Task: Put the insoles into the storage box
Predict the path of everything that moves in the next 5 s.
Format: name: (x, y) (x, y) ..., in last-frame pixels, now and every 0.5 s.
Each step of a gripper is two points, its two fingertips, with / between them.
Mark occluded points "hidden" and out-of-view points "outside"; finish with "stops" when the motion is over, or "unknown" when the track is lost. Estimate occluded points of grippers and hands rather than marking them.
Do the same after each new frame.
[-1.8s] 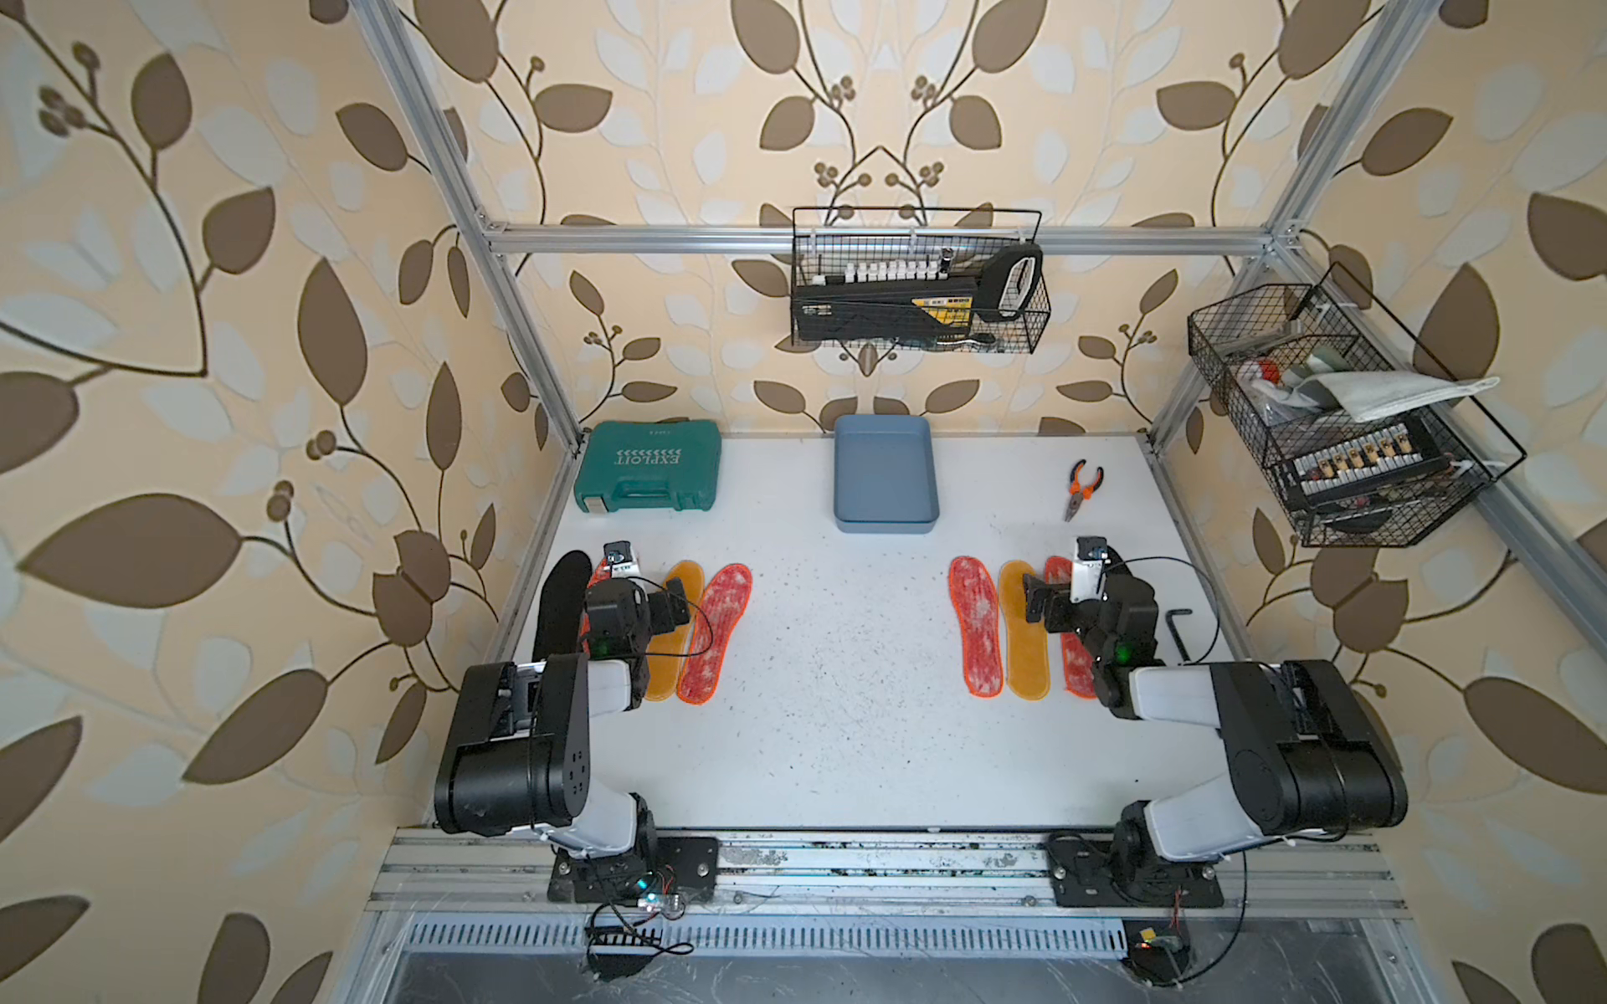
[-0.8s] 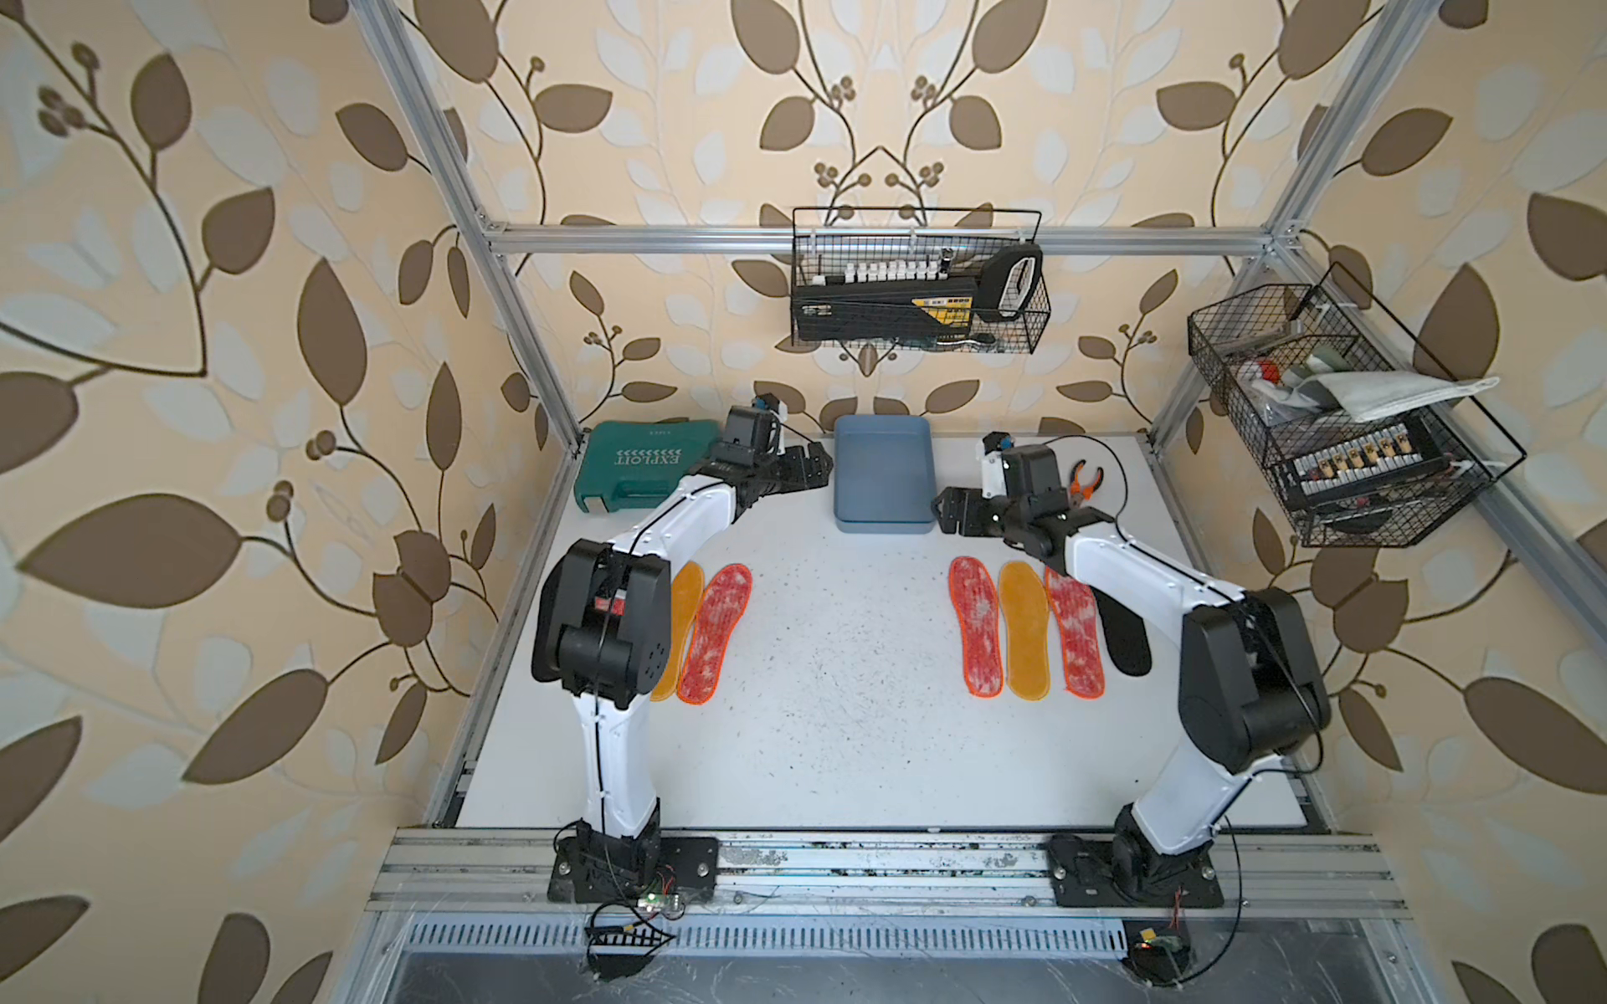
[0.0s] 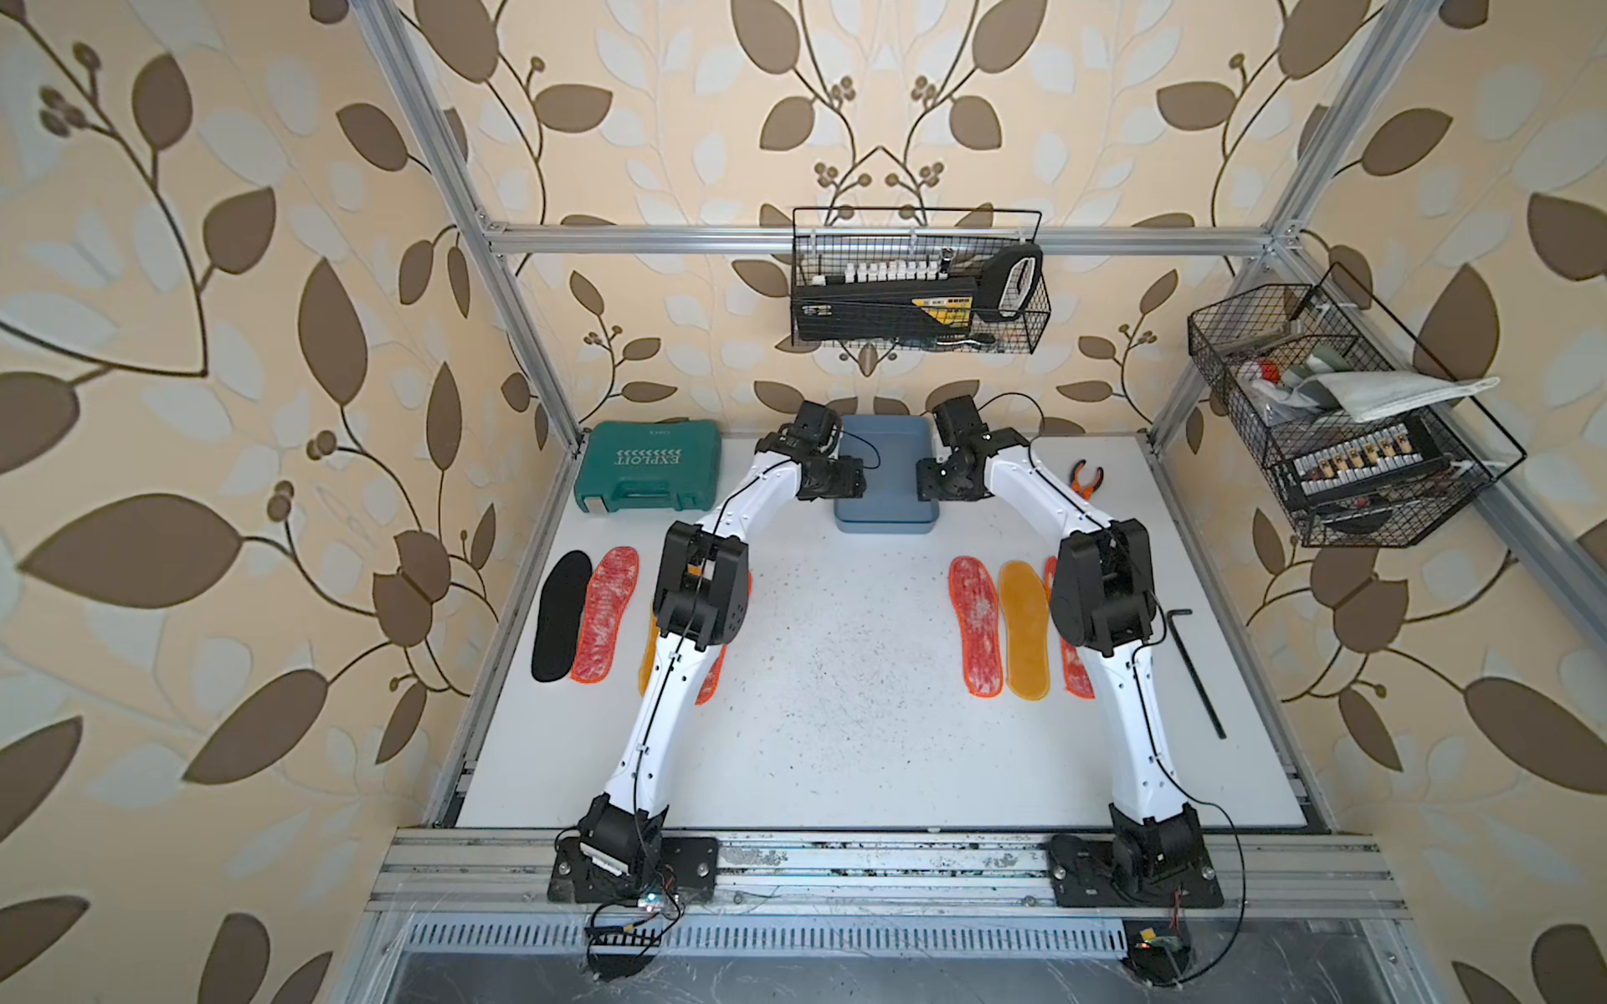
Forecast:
blue storage box: (884, 474) (882, 476) (871, 484) (870, 559) (866, 619) stops
left gripper: (861, 492)/(861, 462) (842, 497)/(842, 477) (831, 512)/(831, 489) (824, 597)/(824, 576) (819, 665)/(819, 646) (818, 672)/(818, 654) (797, 663)/(795, 642) (766, 647)/(760, 619) (734, 630)/(724, 595) (731, 637)/(723, 607) (767, 655)/(757, 622)
right gripper: (919, 497)/(919, 464) (925, 505)/(922, 485) (914, 522)/(912, 499) (921, 615)/(919, 592) (918, 678)/(915, 655) (916, 684)/(914, 662) (921, 691)/(913, 663) (932, 702)/(916, 664) (944, 713)/(919, 665) (951, 696)/(929, 641) (949, 695)/(929, 640)

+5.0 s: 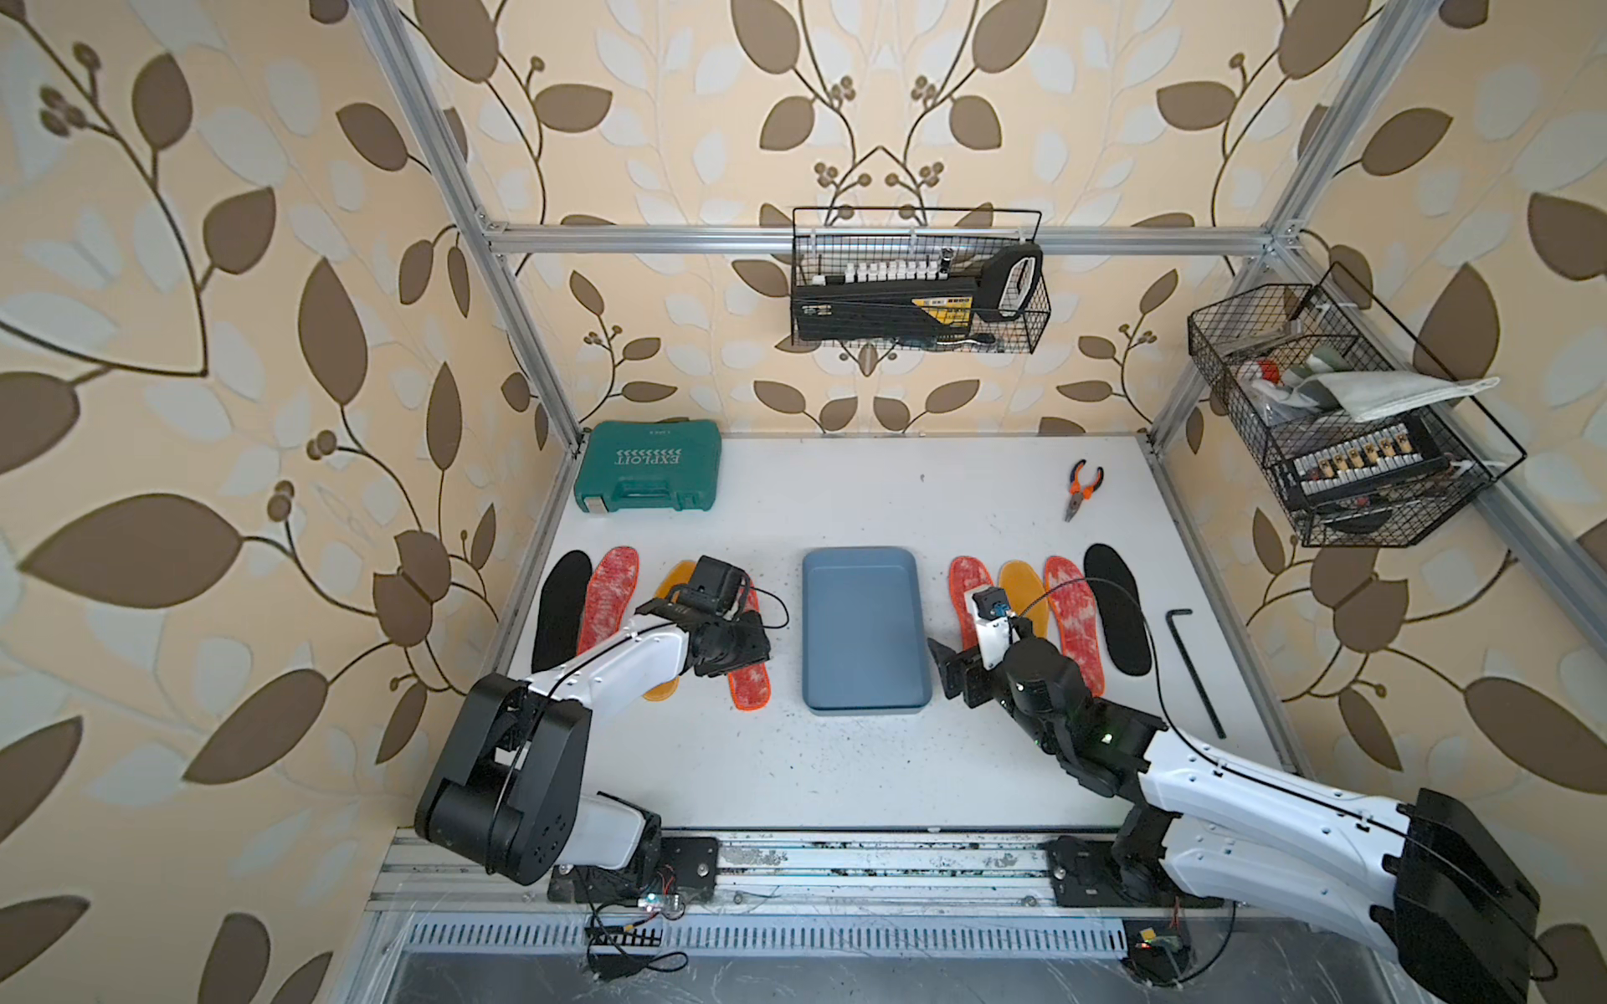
red patterned insole: (741, 640) (741, 640) (744, 637) (748, 635) (748, 633) (755, 623) (793, 613) (823, 617) (828, 625) stops
left gripper: (768, 655)/(758, 622) (740, 631)/(729, 596) (737, 635)/(726, 603) (743, 634)/(739, 607) (743, 629)/(740, 607) (746, 623)/(742, 603) (785, 613)/(780, 593) (820, 613)/(815, 595) (829, 619)/(824, 601) stops
right gripper: (949, 695)/(929, 640) (944, 701)/(919, 649) (932, 715)/(896, 665) (932, 714)/(897, 664) (936, 709)/(903, 657) (950, 693)/(927, 635) (960, 682)/(946, 622) stops

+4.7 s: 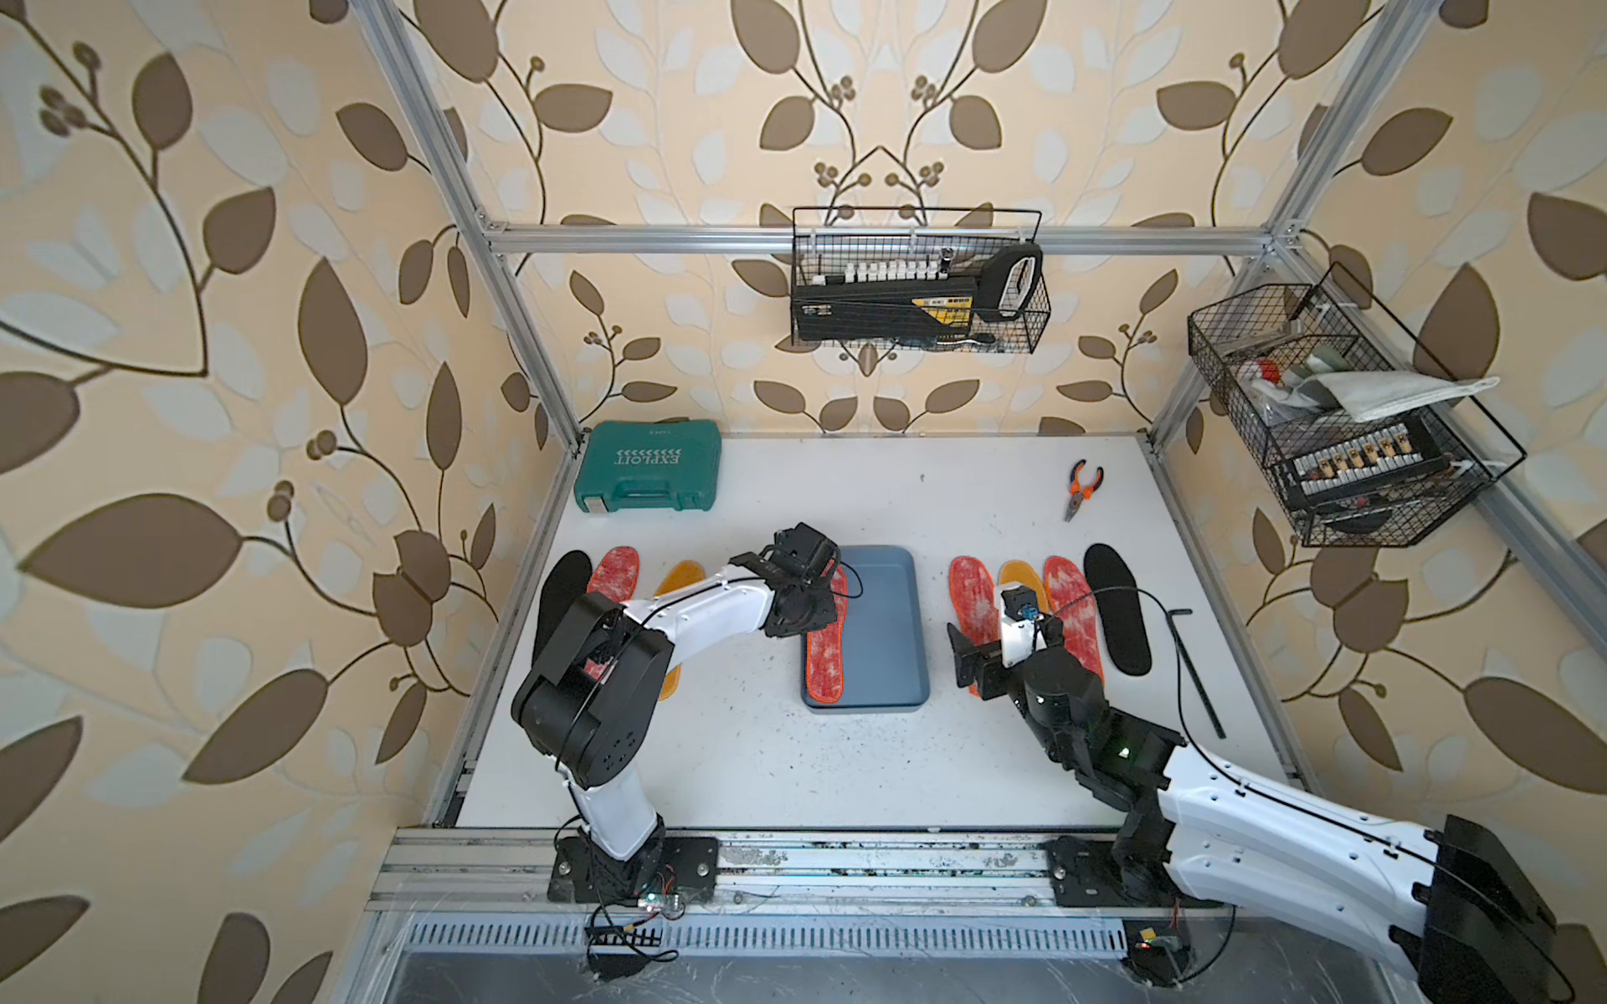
left gripper: (831, 622)/(826, 602) (831, 622)/(826, 602) (806, 632)/(809, 595) (804, 685)/(826, 645) stops
right gripper: (959, 683)/(947, 622) (959, 685)/(947, 625) (989, 620)/(984, 578) (977, 632)/(974, 597) (978, 633)/(977, 602) (979, 633)/(979, 606) (979, 632)/(979, 608) (977, 630)/(979, 610) (981, 632)/(984, 617) (977, 628)/(979, 613) (979, 613)/(982, 600)

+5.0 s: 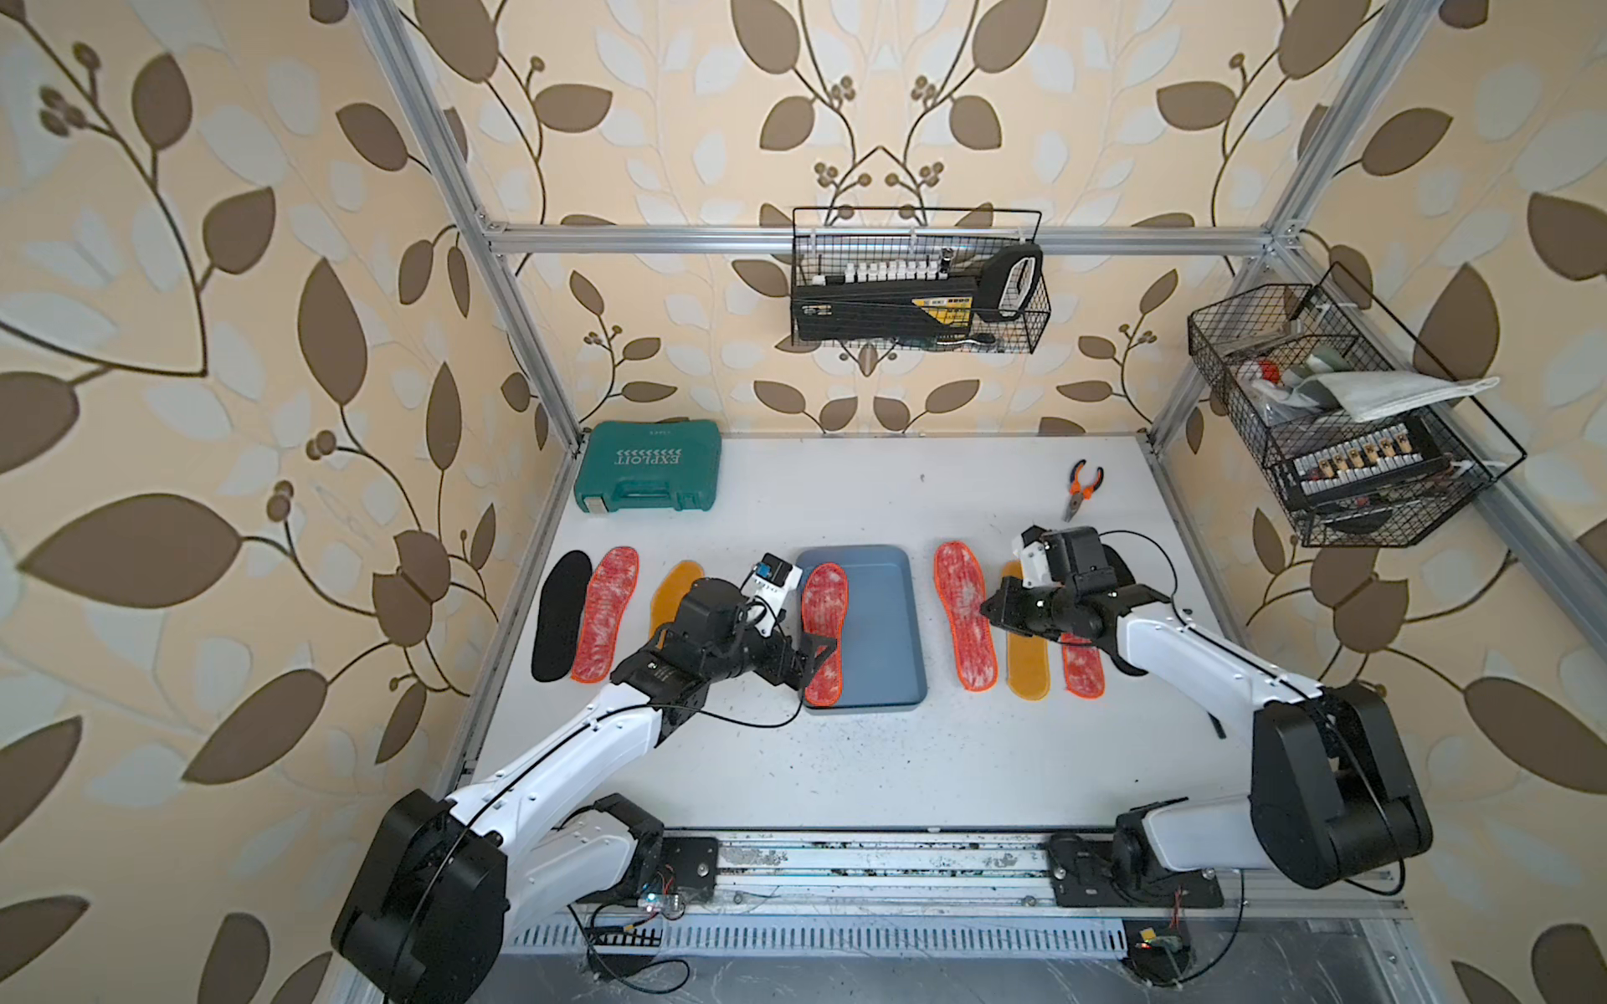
red patterned insole: (967, 612) (909, 607) (879, 617) (884, 625) (894, 626) stops
left gripper: (803, 688)/(834, 645) (799, 683)/(824, 638) (799, 683)/(821, 638) (799, 683)/(821, 638) (799, 683)/(821, 638) (799, 683)/(821, 638) (799, 683)/(821, 638) (786, 675)/(801, 625) (757, 655)/(761, 611) (727, 635)/(721, 596) (713, 622)/(701, 586)
right gripper: (979, 612)/(982, 600) (927, 607)/(929, 595) (897, 625)/(899, 610) (894, 630)/(896, 615) (901, 632)/(904, 616) (909, 635)/(911, 617) (909, 640)/(909, 610) (929, 628)/(924, 583) (945, 647)/(936, 598) (961, 667)/(949, 615) (971, 680)/(956, 625)

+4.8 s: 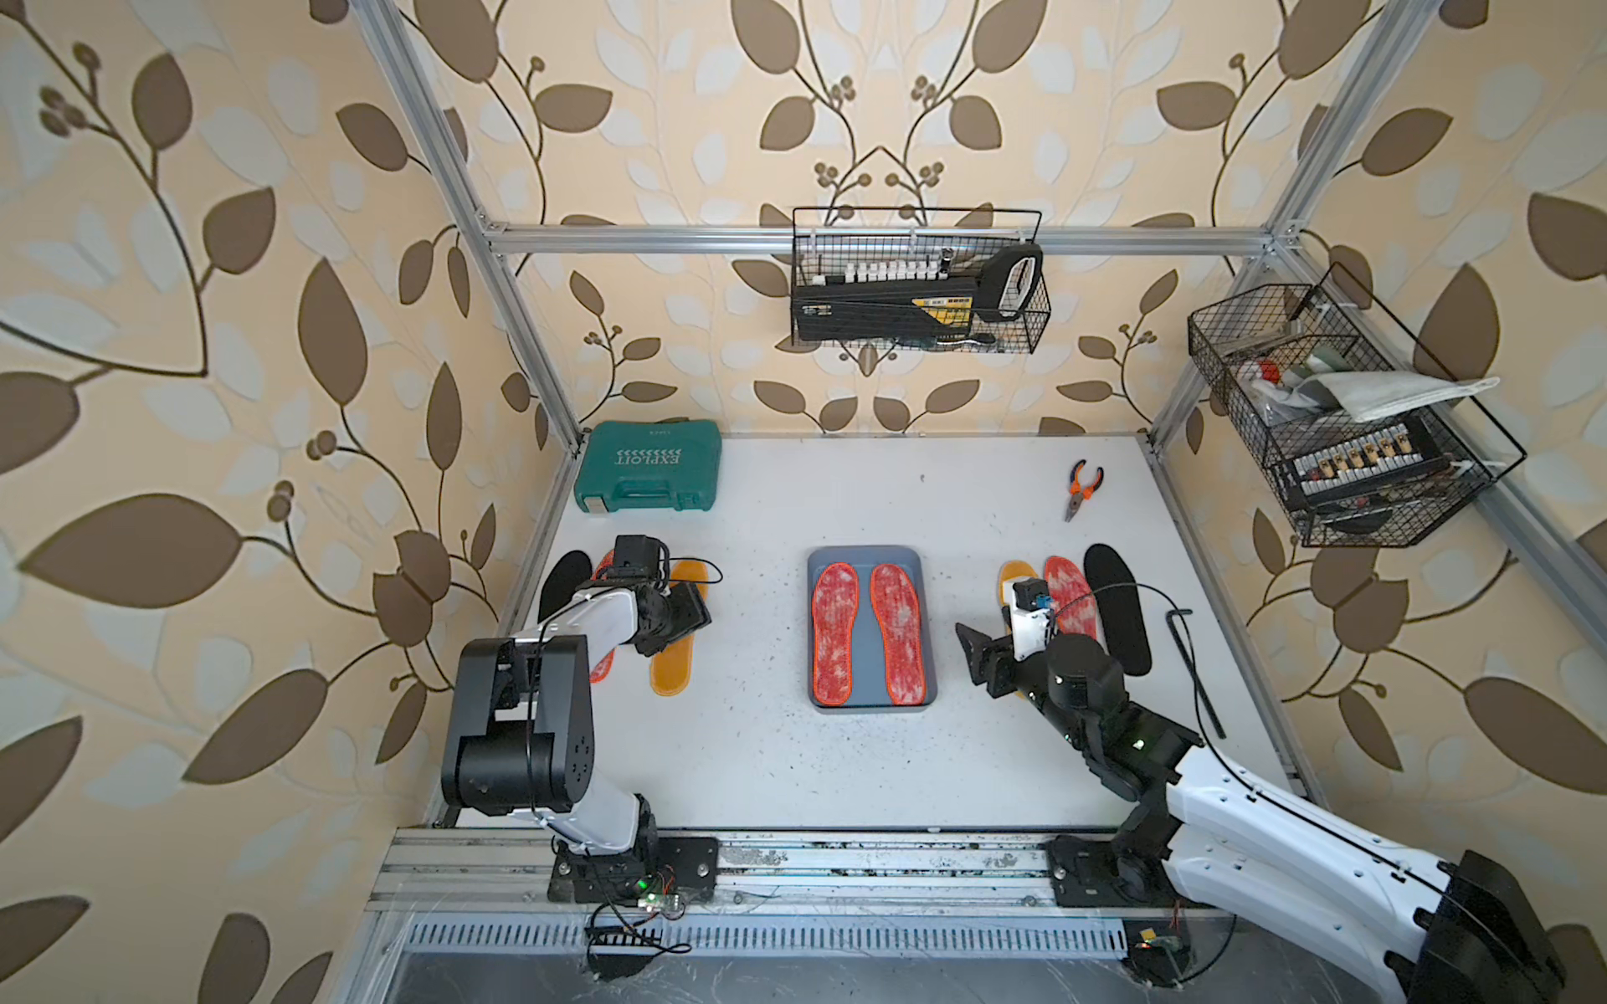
yellow insole: (678, 625) (713, 629) (747, 633) (768, 635) (769, 635) (768, 630) (753, 616) (765, 605) (810, 604) (826, 614) (828, 623)
left gripper: (708, 622)/(696, 587) (722, 621)/(709, 583) (735, 619)/(722, 580) (752, 624)/(741, 586) (770, 637)/(761, 606) (764, 631)/(759, 611) (744, 624)/(737, 603) (750, 613)/(743, 593) (793, 606)/(788, 589) (810, 616)/(805, 598) (813, 623)/(808, 606)

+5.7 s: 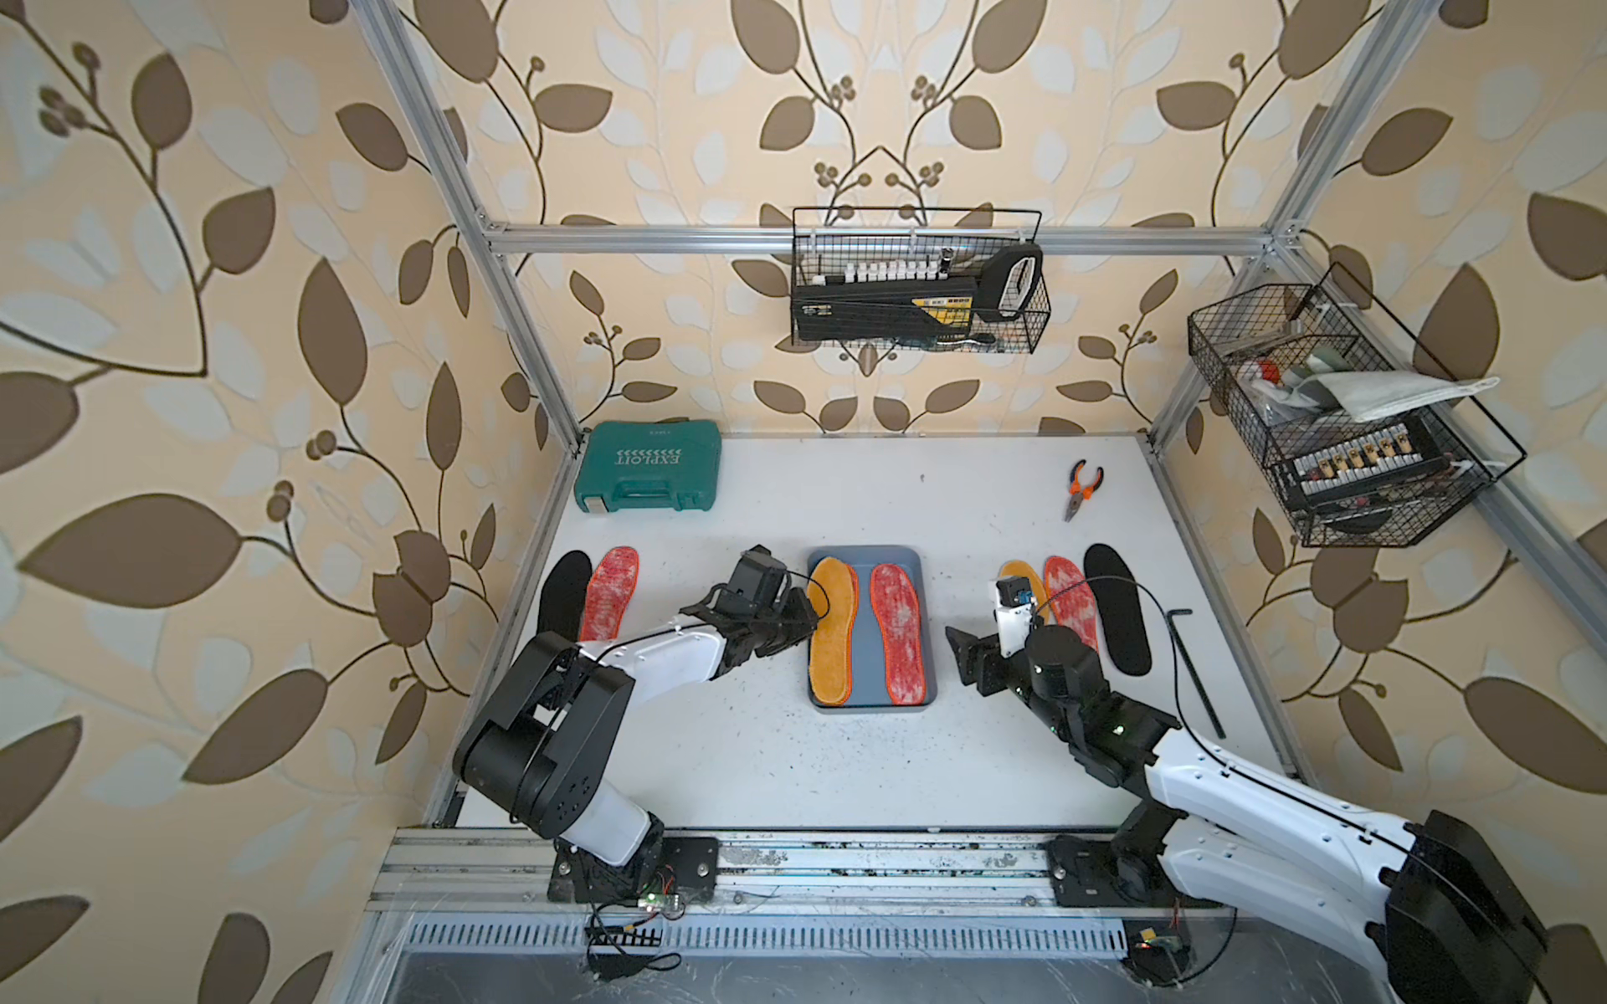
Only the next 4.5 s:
left gripper: (819, 625)/(813, 607) (826, 625)/(819, 602) (821, 605)/(819, 567) (833, 611)/(831, 574) (844, 616)/(844, 581) (857, 620)/(858, 586) (873, 620)/(876, 591) stops
right gripper: (962, 683)/(944, 630) (962, 683)/(944, 630) (964, 675)/(952, 623) (970, 668)/(958, 618) (976, 660)/(965, 613) (980, 655)/(970, 610) stops

